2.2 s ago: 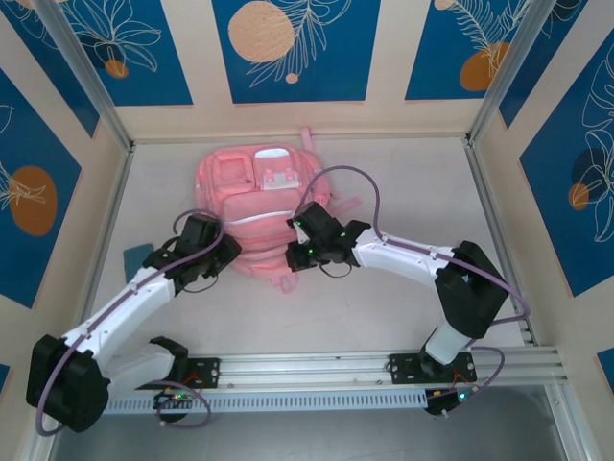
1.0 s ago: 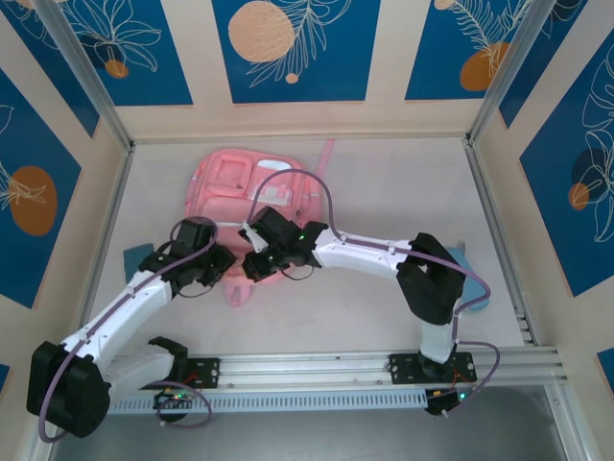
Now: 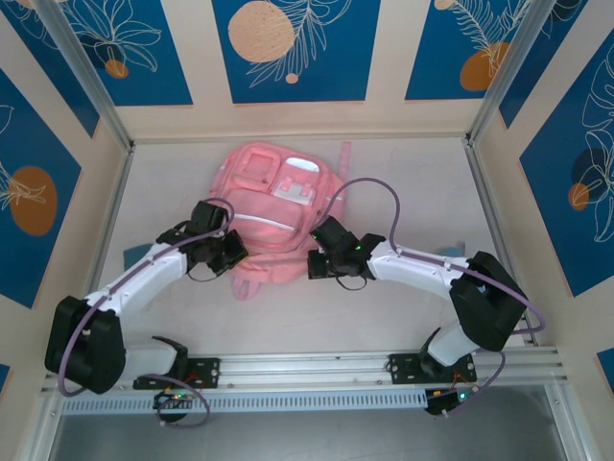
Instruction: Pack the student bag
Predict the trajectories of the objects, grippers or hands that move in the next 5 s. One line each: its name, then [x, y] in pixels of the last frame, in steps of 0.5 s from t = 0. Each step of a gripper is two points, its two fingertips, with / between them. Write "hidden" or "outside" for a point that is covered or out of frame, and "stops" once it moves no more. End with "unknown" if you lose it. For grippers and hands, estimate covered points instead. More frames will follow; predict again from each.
pink backpack: [275, 212] [273, 213] [270, 214] [269, 214] [269, 214] [274, 214] [286, 215] [296, 218] stops
robot's left gripper: [244, 256]/[244, 256] [221, 250]/[232, 241] [222, 265]/[236, 254] [235, 259]/[238, 255] [236, 258]/[236, 258] [241, 255]/[241, 255] [264, 249]/[280, 246] [287, 229]/[310, 236] [297, 232]/[312, 241] [284, 242]/[302, 256] [281, 240]/[298, 257]
robot's right gripper: [314, 266]/[314, 266] [280, 272]/[280, 272] [254, 274]/[255, 274] [256, 275]/[256, 275] [298, 267]/[298, 267] [316, 258]/[316, 258] [348, 244]/[348, 244] [355, 229]/[382, 235] [366, 232]/[394, 243] [363, 233]/[389, 245] [362, 233]/[387, 246]

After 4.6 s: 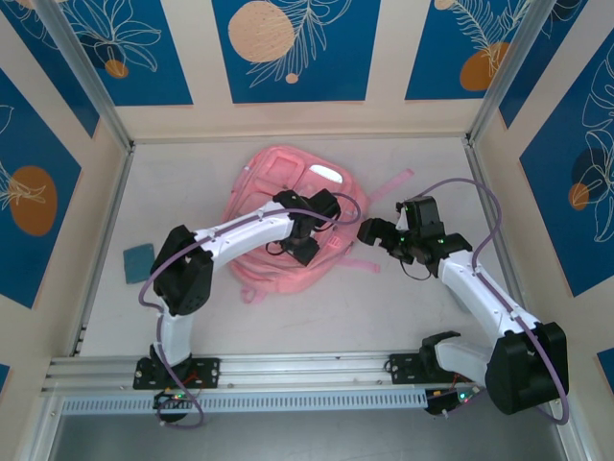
robot's left gripper: [284, 242]/[302, 256] [282, 240]/[298, 256] [289, 231]/[290, 231] [286, 227]/[286, 227] [285, 227]/[285, 227] [285, 227]/[285, 227] [286, 227]/[286, 227] [289, 230]/[290, 230] [292, 234]/[292, 234] [296, 235]/[296, 235] [298, 235]/[298, 235]
robot's right gripper: [363, 233]/[389, 245] [361, 234]/[387, 246] [348, 230]/[372, 239] [326, 206]/[344, 214] [319, 207]/[333, 213] [326, 217]/[331, 219] [333, 216]/[333, 216] [337, 215]/[338, 215] [340, 219]/[340, 219] [341, 218]/[341, 218] [331, 234]/[331, 234]

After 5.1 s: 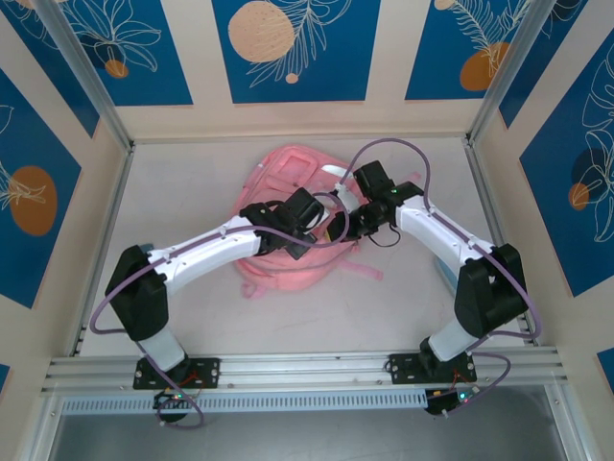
robot's left gripper: [299, 235]/[299, 235] [292, 221]/[310, 235] [294, 225]/[309, 243] [293, 229]/[306, 248] [295, 239]/[305, 259] [299, 239]/[299, 239] [299, 226]/[299, 226] [299, 225]/[299, 225] stops
robot's right gripper: [328, 238]/[328, 238] [341, 235]/[341, 235] [350, 226]/[357, 226] [335, 240]/[351, 241] [347, 232]/[365, 237] [346, 234]/[363, 238] [330, 227]/[345, 227] [326, 232]/[340, 231] [331, 242]/[336, 241] [331, 238]/[340, 236] [330, 231]/[340, 227]

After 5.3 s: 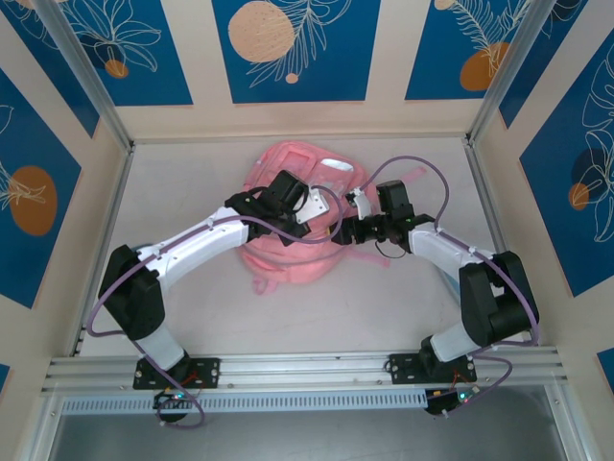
pink backpack: [301, 210] [301, 210] [302, 210] [305, 211] [314, 212] [327, 212] stops
robot's left gripper: [300, 222]/[300, 222] [300, 221]/[300, 221] [300, 220]/[300, 220] [305, 220]/[305, 220] [309, 209]/[321, 219] [303, 209]/[315, 223] [310, 229]/[317, 238] [315, 230]/[315, 230] [319, 228]/[319, 228] [322, 225]/[322, 225] [323, 222]/[323, 222]
robot's right gripper: [327, 233]/[338, 229] [328, 234]/[333, 233] [329, 234]/[331, 233] [331, 238]/[331, 238] [339, 240]/[339, 240] [370, 228]/[370, 228] [369, 229]/[369, 229] [366, 233]/[366, 233] [337, 255]/[337, 255] [329, 256]/[337, 258] [362, 228]/[373, 243]

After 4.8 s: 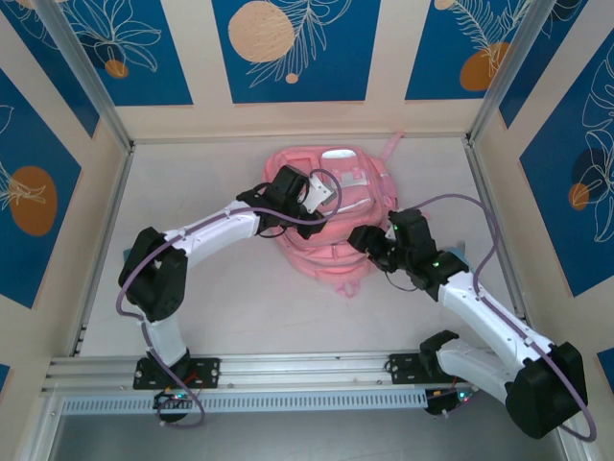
robot's left gripper: [323, 222]/[323, 222] [322, 222]/[322, 222] [320, 220]/[321, 221] [302, 228]/[316, 232] [315, 248]/[327, 250] [319, 246]/[325, 246] [323, 245]/[323, 245] [325, 247]/[325, 247] [328, 246]/[328, 246] [303, 247]/[303, 247] [281, 236]/[281, 236]
robot's right gripper: [351, 238]/[365, 248] [359, 222]/[368, 236] [354, 217]/[361, 230] [350, 212]/[353, 220] [348, 212]/[352, 219] [348, 213]/[351, 219] [346, 213]/[350, 220] [344, 223]/[351, 236] [345, 226]/[347, 230] [357, 221]/[358, 222] [361, 224]/[361, 224]

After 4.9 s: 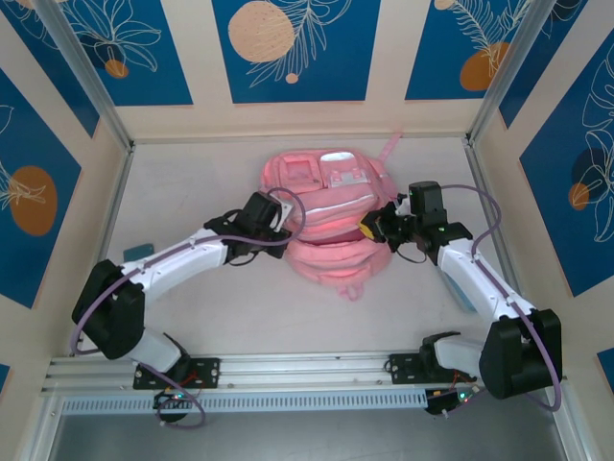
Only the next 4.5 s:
pink backpack: [330, 215] [332, 216] [309, 213] [299, 212] stops
light blue pencil case: [462, 279] [462, 279] [462, 279] [462, 279] [462, 279] [450, 274] [420, 263] [404, 256] [398, 258] [392, 259]
robot's left gripper: [282, 238]/[282, 238] [278, 221]/[278, 221] [260, 215]/[260, 215] [210, 218]/[233, 214] [194, 224]/[228, 217] [198, 226]/[232, 218] [202, 229]/[234, 220] [206, 229]/[237, 221] [209, 230]/[240, 222] [213, 230]/[243, 221]
robot's right gripper: [361, 223]/[361, 224] [362, 223]/[362, 224] [343, 229]/[343, 229] [344, 222]/[367, 234] [433, 236]/[461, 259] [444, 251]/[466, 279] [393, 233]/[416, 258] [403, 232]/[427, 255] [389, 247]/[413, 266] [378, 263]/[410, 274]

